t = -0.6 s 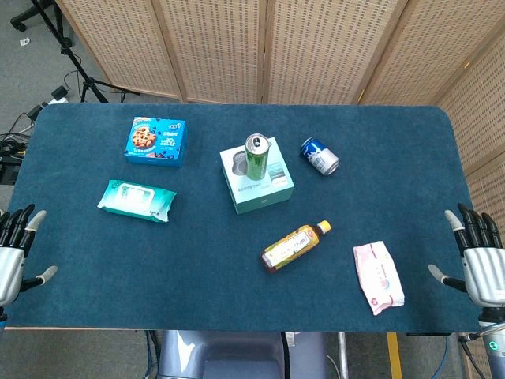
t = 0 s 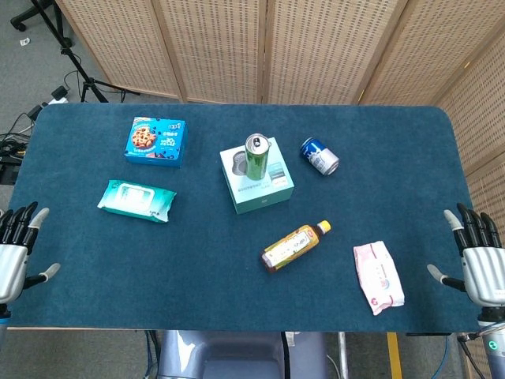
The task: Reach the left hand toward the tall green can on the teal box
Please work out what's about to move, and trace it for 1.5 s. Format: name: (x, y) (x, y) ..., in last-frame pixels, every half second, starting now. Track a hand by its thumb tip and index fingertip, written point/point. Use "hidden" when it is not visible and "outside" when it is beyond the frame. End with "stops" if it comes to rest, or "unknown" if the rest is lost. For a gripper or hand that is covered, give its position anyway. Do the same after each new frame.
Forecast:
left robot hand: (58, 265)/(47, 209) (85, 226)/(92, 188) (159, 210)/(172, 174) (204, 201)/(222, 167)

